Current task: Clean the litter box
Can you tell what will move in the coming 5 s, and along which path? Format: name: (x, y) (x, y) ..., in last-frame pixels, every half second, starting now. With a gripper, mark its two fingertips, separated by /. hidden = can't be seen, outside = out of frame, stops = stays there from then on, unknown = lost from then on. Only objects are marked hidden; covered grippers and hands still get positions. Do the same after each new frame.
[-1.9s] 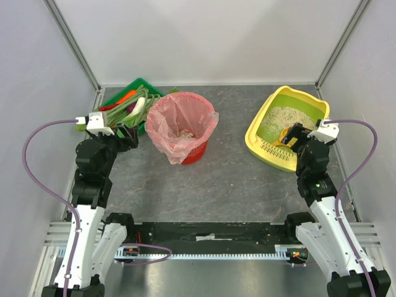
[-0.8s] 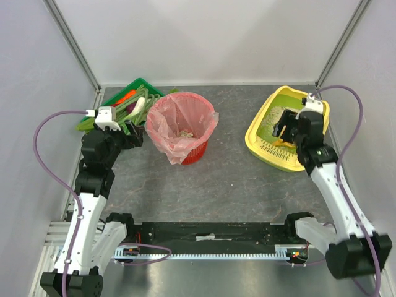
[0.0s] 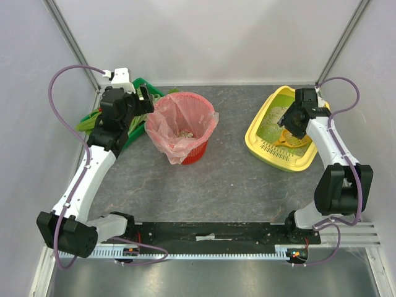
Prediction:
orange litter scoop: (293, 138) (293, 138) (293, 138) (293, 138) (291, 133) (289, 126) (287, 123) (284, 121) (284, 120) (285, 122) (285, 124)
robot's left gripper: (130, 97)/(151, 96) (137, 94)/(157, 93) (136, 97)/(156, 97) (136, 98)/(157, 98) (135, 101)/(156, 101) (130, 103)/(152, 102) (130, 104)/(151, 104) (131, 104)/(152, 104) (131, 107)/(152, 107) (135, 103)/(157, 106) (148, 95)/(169, 98)
robot's right gripper: (281, 126)/(293, 134) (280, 136)/(289, 144) (278, 138)/(286, 146) (271, 141)/(278, 147) (275, 143)/(277, 145) (278, 136)/(281, 138) (284, 132)/(287, 134) (281, 132)/(285, 133) (285, 130)/(288, 130) (284, 133)/(288, 133) (287, 138)/(291, 138)

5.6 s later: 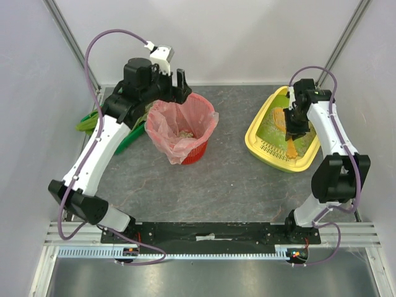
orange litter scoop: (285, 127) (286, 121) (278, 123) (270, 124) (267, 124) (265, 122) (266, 120) (278, 120) (294, 131) (291, 129) (287, 125)
robot's left gripper: (172, 85)/(191, 90) (223, 85)/(239, 88) (244, 106)/(257, 104) (248, 109)/(260, 106) (256, 112)/(256, 112) (255, 112)/(255, 112) (254, 111)/(254, 111) (240, 107)/(255, 107) (211, 71)/(228, 74) (169, 86)/(188, 86) (151, 99)/(170, 100)
robot's right gripper: (286, 139)/(290, 140) (287, 138)/(291, 138) (278, 141)/(282, 140) (273, 142)/(276, 141) (270, 142)/(274, 141) (266, 148)/(278, 145) (269, 146)/(274, 145) (279, 144)/(285, 144) (291, 154)/(297, 155) (287, 148)/(293, 149) (282, 140)/(287, 142)

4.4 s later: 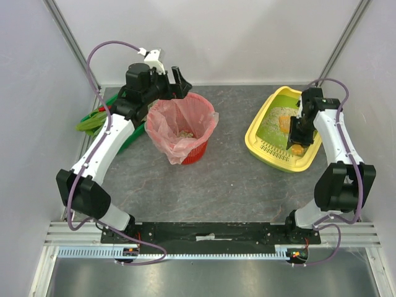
orange litter scoop: (291, 129) (287, 125) (287, 127) (285, 130) (285, 128) (285, 126) (283, 123) (281, 119) (282, 117) (285, 118) (287, 120)
robot's left gripper: (171, 85)/(190, 85) (151, 98)/(171, 98) (144, 104)/(164, 104) (142, 105)/(162, 105) (141, 105)/(161, 105) (140, 105)/(160, 105) (138, 103)/(158, 103) (138, 102)/(158, 102) (135, 101)/(156, 101) (136, 106)/(156, 104) (136, 107)/(156, 106)
robot's right gripper: (287, 149)/(293, 150) (282, 142)/(287, 144) (281, 141)/(286, 144) (279, 145)/(284, 148) (279, 142)/(283, 145) (280, 142)/(285, 145) (274, 144)/(279, 146) (275, 140)/(280, 142) (277, 137)/(282, 138) (283, 133)/(288, 134) (285, 137)/(291, 137)

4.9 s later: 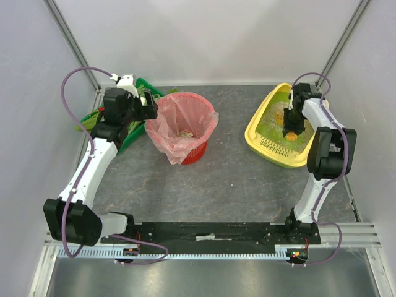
red bin with pink liner: (182, 127) (182, 127) (182, 127) (182, 127) (182, 127) (182, 127) (183, 127) (198, 126) (216, 125) (222, 125) (223, 125)
robot's left gripper: (136, 107)/(156, 106) (136, 110)/(156, 108) (137, 112)/(157, 111) (137, 114)/(157, 112) (138, 115)/(157, 112) (137, 120)/(156, 115) (147, 125)/(159, 120) (167, 125)/(175, 122) (188, 123)/(196, 121) (194, 122)/(205, 118) (188, 120)/(203, 116)
robot's right gripper: (285, 136)/(290, 137) (287, 140)/(293, 140) (288, 145)/(293, 146) (285, 144)/(291, 145) (284, 144)/(290, 145) (283, 142)/(289, 143) (281, 143)/(286, 144) (279, 141)/(284, 141) (281, 142)/(287, 143) (286, 142)/(291, 143) (284, 143)/(290, 144)

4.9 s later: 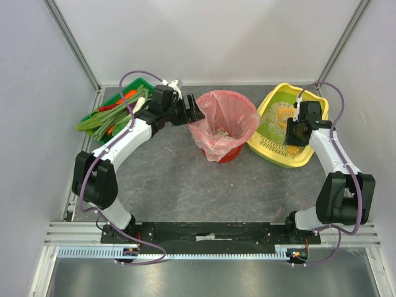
orange litter scoop: (289, 124) (290, 122) (280, 99) (248, 96) (228, 109) (220, 119) (226, 115) (228, 111) (230, 111) (230, 109) (231, 107)
robot's left gripper: (189, 120)/(204, 117) (182, 109)/(198, 108) (176, 106)/(193, 106) (166, 103)/(184, 102) (153, 103)/(171, 101) (153, 103)/(172, 101) (151, 102)/(170, 101) (150, 102)/(169, 101) (149, 105)/(168, 104) stops
robot's right gripper: (285, 143)/(290, 144) (286, 144)/(292, 145) (283, 116)/(289, 116) (247, 117)/(252, 116) (223, 132)/(228, 132) (218, 140)/(222, 142) (224, 128)/(226, 132) (223, 130)/(225, 135) (223, 126)/(224, 131) (224, 118)/(224, 124) (224, 121)/(223, 128)

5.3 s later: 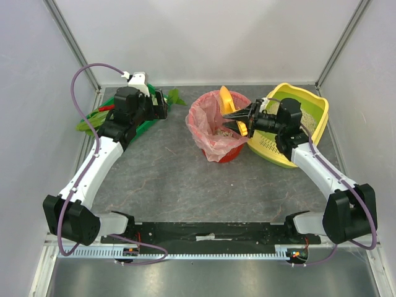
orange litter scoop: (231, 107) (222, 107) (227, 93) (283, 77) (296, 110) (292, 125) (292, 121) (291, 120) (291, 119) (292, 118) (293, 116)
robot's left gripper: (147, 106)/(167, 106) (147, 106)/(167, 106) (146, 106)/(166, 106) (146, 105)/(166, 106) (143, 105)/(163, 105) (142, 105)/(162, 106) (140, 109)/(161, 110) (139, 110)/(160, 112) (138, 107)/(159, 109) (138, 105)/(159, 107) (138, 104)/(160, 106)
robot's right gripper: (224, 119)/(223, 125) (214, 120)/(215, 124) (217, 115)/(220, 118) (263, 100)/(267, 103) (284, 129)/(289, 132) (284, 145)/(289, 147) (286, 137)/(291, 139) (285, 137)/(290, 138) (285, 140)/(290, 142) (284, 136)/(289, 138) (285, 134)/(290, 135)

